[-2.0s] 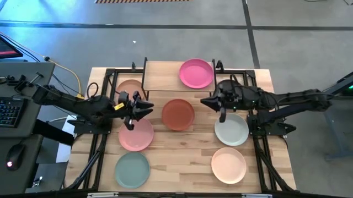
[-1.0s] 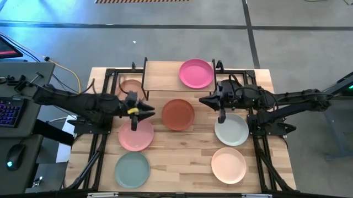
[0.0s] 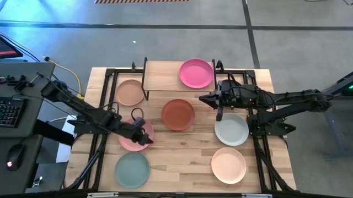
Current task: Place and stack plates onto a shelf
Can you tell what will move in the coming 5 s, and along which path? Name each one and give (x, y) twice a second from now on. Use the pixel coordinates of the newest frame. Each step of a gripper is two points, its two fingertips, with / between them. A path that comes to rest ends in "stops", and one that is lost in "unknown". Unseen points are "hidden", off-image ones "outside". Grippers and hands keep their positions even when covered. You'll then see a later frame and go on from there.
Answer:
light pink plate: (136, 134) (136, 134) (136, 134) (137, 134) (139, 134) (140, 137) (142, 139) (145, 141) (152, 142) (163, 134) (164, 120)
robot's left gripper: (151, 142)/(153, 143) (129, 135)/(132, 136) (117, 136)/(121, 136) (117, 135)/(121, 135) (121, 139)/(125, 139) (124, 137)/(125, 137) (126, 136)/(126, 136) (128, 138)/(128, 138) (138, 135)/(138, 135) (148, 125)/(148, 125) (149, 110)/(149, 110)

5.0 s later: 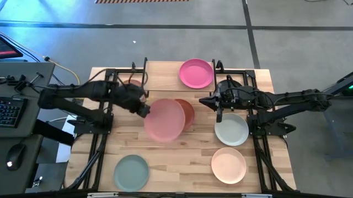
light pink plate: (164, 120) (166, 101) (168, 83) (168, 82) (167, 83) (167, 82) (168, 82) (169, 82) (168, 84) (168, 87) (170, 90)
robot's left gripper: (149, 110)/(149, 110) (148, 88)/(148, 88) (152, 79)/(152, 79) (151, 80)/(151, 80) (151, 80)/(151, 80) (151, 80)/(151, 80) (151, 79)/(151, 79) (152, 78)/(153, 78) (151, 80)/(152, 80) (149, 80)/(149, 80) (149, 77)/(151, 79)
robot's right gripper: (199, 101)/(199, 101) (199, 100)/(199, 100) (190, 92)/(190, 92) (190, 71)/(191, 71) (183, 77)/(190, 75) (184, 80)/(190, 78) (184, 82)/(186, 81) (185, 81)/(185, 81) (185, 89)/(185, 89) (185, 90)/(185, 90) (188, 92)/(188, 92)

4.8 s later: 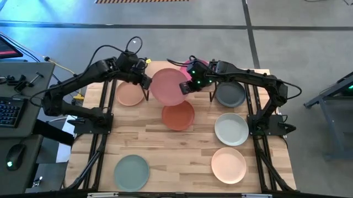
light pink plate: (169, 87) (172, 96) (173, 109) (175, 116) (171, 105) (165, 90) (161, 82) (165, 90) (167, 95) (169, 97) (170, 99)
robot's left gripper: (149, 79)/(150, 80) (148, 77)/(151, 80) (150, 85)/(152, 89) (156, 107)/(155, 114) (149, 95)/(148, 102) (131, 83)/(133, 90) (135, 86)/(136, 92) (147, 93)/(146, 101) (151, 97)/(147, 104) (152, 102)/(148, 108) (154, 102)/(150, 107)
robot's right gripper: (187, 91)/(187, 91) (188, 94)/(188, 94) (189, 105)/(189, 105) (190, 113)/(190, 113) (188, 111)/(188, 111) (180, 87)/(180, 87) (176, 86)/(176, 86) (179, 92)/(179, 92) (183, 96)/(183, 96) (186, 99)/(186, 99) (186, 100)/(186, 100)

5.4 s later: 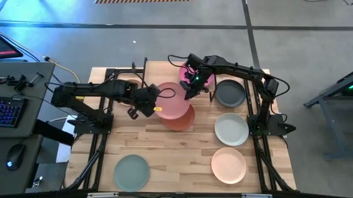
light pink plate: (172, 101) (172, 101) (170, 99) (167, 93) (164, 87) (162, 67) (163, 68) (163, 72) stops
robot's left gripper: (153, 103)/(152, 105) (153, 107)/(153, 107) (153, 108)/(153, 108) (153, 106)/(153, 106) (151, 102)/(151, 102) (151, 83)/(151, 83) (155, 83)/(155, 83) (156, 86)/(156, 86) (156, 86)/(156, 86) (159, 86)/(159, 89) (160, 84)/(159, 89)
robot's right gripper: (186, 100)/(186, 100) (186, 99)/(186, 99) (183, 97)/(187, 97) (182, 89)/(187, 89) (186, 85)/(191, 85) (202, 74)/(207, 72) (207, 72)/(212, 70) stops

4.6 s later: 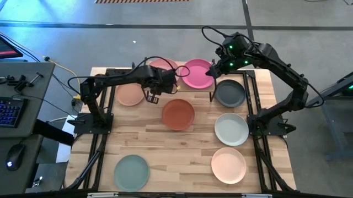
robot's left gripper: (160, 86)/(159, 89) (159, 83)/(158, 88) (145, 72)/(147, 78) (132, 73)/(133, 78) (144, 85)/(144, 90) (144, 87)/(145, 92) (144, 87)/(145, 91) (123, 99)/(127, 100) (127, 106)/(130, 108) (130, 104)/(133, 106) (130, 95)/(130, 95)
robot's right gripper: (206, 74)/(212, 72) (207, 75)/(212, 72) (210, 87)/(215, 81) (216, 99)/(220, 94) (208, 104)/(209, 99) (206, 105)/(207, 100) (206, 104)/(206, 99) (206, 103)/(206, 98) stops

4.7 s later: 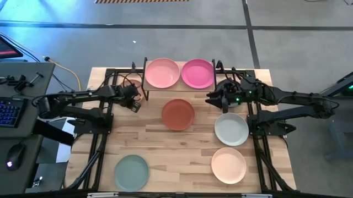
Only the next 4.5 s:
tan plate: (130, 92) (130, 92) (130, 92) (130, 92) (130, 92) (131, 94) (130, 97) (129, 99) stops
robot's left gripper: (129, 102)/(132, 103) (130, 95)/(130, 95) (132, 97)/(133, 98) (129, 99)/(133, 101) (130, 105)/(134, 107) (130, 106)/(133, 109) (128, 111)/(131, 113) (128, 116)/(132, 118) (128, 110)/(131, 113) (130, 113)/(133, 116)

